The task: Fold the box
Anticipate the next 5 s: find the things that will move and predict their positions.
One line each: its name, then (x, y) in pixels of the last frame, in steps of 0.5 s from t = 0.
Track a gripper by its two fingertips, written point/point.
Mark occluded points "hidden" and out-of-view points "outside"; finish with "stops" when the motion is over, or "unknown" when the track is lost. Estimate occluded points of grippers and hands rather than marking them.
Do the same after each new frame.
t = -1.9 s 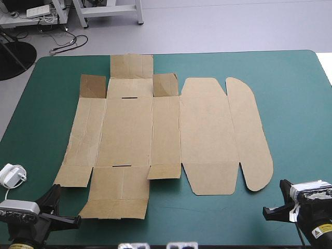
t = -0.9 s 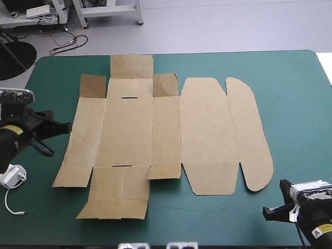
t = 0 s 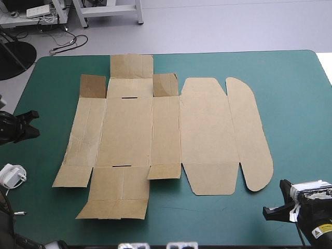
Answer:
brown cardboard box: (164, 137) (164, 137) (164, 137) (165, 137) (165, 137) (167, 139) (171, 148) (175, 157) (181, 164) (193, 166) (194, 168)
left gripper: (38, 114)/(39, 133) (43, 120)/(44, 138) (69, 137)/(52, 147) (80, 137)/(67, 145) (90, 137)/(83, 142) (101, 135)/(99, 138) (117, 129)/(114, 129) (132, 122)/(129, 121) (148, 112)/(145, 112) (165, 97)/(164, 101) (166, 95)/(166, 100)
right gripper: (264, 212)/(282, 181) (264, 212)/(283, 181) (264, 210)/(283, 179) (264, 210)/(283, 179) (264, 209)/(283, 179) (264, 209)/(283, 179) (264, 209)/(283, 179) (264, 209)/(283, 179) (265, 207)/(284, 178) (268, 200)/(288, 171) (276, 151)/(296, 128)

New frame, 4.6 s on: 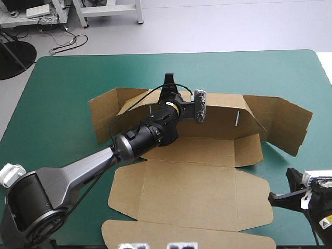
brown cardboard box: (196, 167) (193, 168) (192, 168) (190, 168) (189, 168) (183, 168) (177, 169) (175, 169) stops
left gripper: (170, 92)/(170, 98) (164, 96)/(164, 101) (163, 96)/(163, 101) (162, 96)/(162, 101) stops
right gripper: (269, 198)/(289, 170) (277, 133)/(297, 114) (260, 74)/(280, 83) (255, 81)/(271, 92) (250, 87)/(262, 100) (250, 98)/(262, 110) (249, 117)/(260, 128) (241, 135)/(252, 139) (238, 141)/(245, 136) (238, 134)/(240, 126) (236, 157)/(236, 142)

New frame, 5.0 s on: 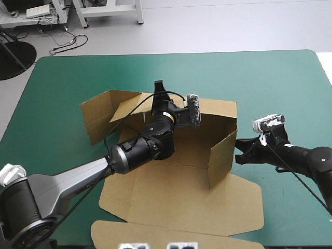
brown cardboard box: (173, 169) (173, 169) (173, 169) (178, 168) (181, 168) (183, 168) (183, 167) (187, 166) (188, 164) (184, 163) (180, 161)
left gripper: (160, 96)/(160, 101) (160, 96)/(160, 101) (161, 96)/(161, 101) (163, 97)/(163, 102) (164, 97)/(164, 102) (167, 94)/(167, 107) (190, 94)/(186, 120) (159, 48)/(176, 62) (118, 34)/(139, 39) (98, 64)/(102, 69) (79, 93)/(65, 99)
right gripper: (236, 159)/(236, 143) (234, 160)/(230, 145) (233, 162)/(225, 147) (233, 152)/(229, 137) (233, 147)/(233, 132) (234, 147)/(236, 131) (236, 146)/(237, 131) (238, 142)/(242, 129) (234, 125)/(240, 118) (227, 102)/(234, 102) (219, 79)/(227, 85)

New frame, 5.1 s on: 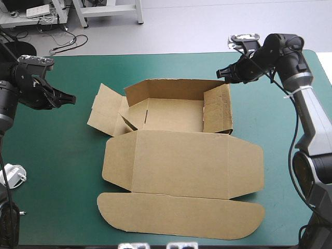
brown cardboard box: (179, 160) (179, 160) (179, 160) (177, 136) (172, 108) (165, 100) (172, 104) (178, 108) stops
left gripper: (75, 99)/(57, 105) (75, 99)/(57, 105) (76, 99)/(58, 105) (60, 89)/(54, 100) (50, 77)/(54, 89) (73, 69)/(73, 74) (102, 61)/(102, 64) (117, 57)/(117, 61) (121, 59)/(121, 63) (125, 61)/(125, 65) (125, 60)/(125, 64)
right gripper: (217, 74)/(226, 81) (218, 85)/(227, 97) (211, 97)/(221, 110) (218, 74)/(225, 85) (228, 47)/(232, 54) (229, 42)/(234, 47) (227, 47)/(232, 53) (223, 46)/(227, 54) (220, 45)/(224, 52) (216, 44)/(220, 51) (211, 46)/(217, 52)

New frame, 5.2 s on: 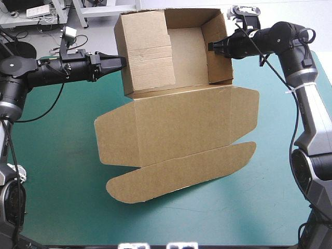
brown cardboard box: (176, 106) (177, 105) (177, 104) (176, 108) (164, 113) (163, 123) (162, 133) (162, 158) (163, 166) (166, 167) (167, 167)
left gripper: (126, 60)/(126, 64) (126, 60)/(126, 64) (127, 61)/(126, 65) (124, 70)/(124, 74) (114, 75)/(112, 79) (117, 80)/(111, 85) (122, 86)/(112, 92) (135, 100)/(118, 108) (140, 105)/(123, 113) (142, 106)/(129, 113) (123, 116)/(118, 126)
right gripper: (209, 47)/(216, 52) (208, 45)/(216, 51) (208, 45)/(216, 51) (203, 50)/(211, 55) (188, 57)/(202, 62) (186, 63)/(200, 70) (186, 70)/(200, 79) (185, 93)/(203, 103) (185, 96)/(203, 105) (187, 90)/(202, 97) (189, 93)/(204, 103)

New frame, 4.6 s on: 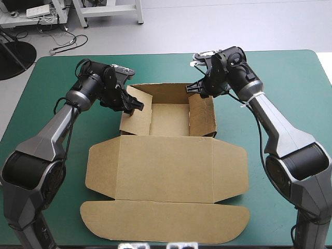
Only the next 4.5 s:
brown cardboard box: (166, 167) (167, 167) (168, 167) (192, 158) (243, 140) (257, 141) (268, 141) stops
left gripper: (143, 106)/(130, 113) (120, 117)/(117, 128) (98, 128)/(104, 143) (76, 150)/(87, 170) (57, 180)/(69, 206) (50, 178)/(64, 204) (47, 181)/(64, 206) (55, 192)/(71, 219) (59, 196)/(75, 224) (64, 200)/(78, 229)
right gripper: (187, 89)/(202, 96) (189, 94)/(204, 104) (191, 99)/(207, 112) (219, 95)/(234, 110) (275, 80)/(290, 97) (296, 74)/(310, 89) (304, 77)/(320, 89) (285, 109)/(303, 115) (274, 162)/(293, 156) (264, 210)/(283, 194)

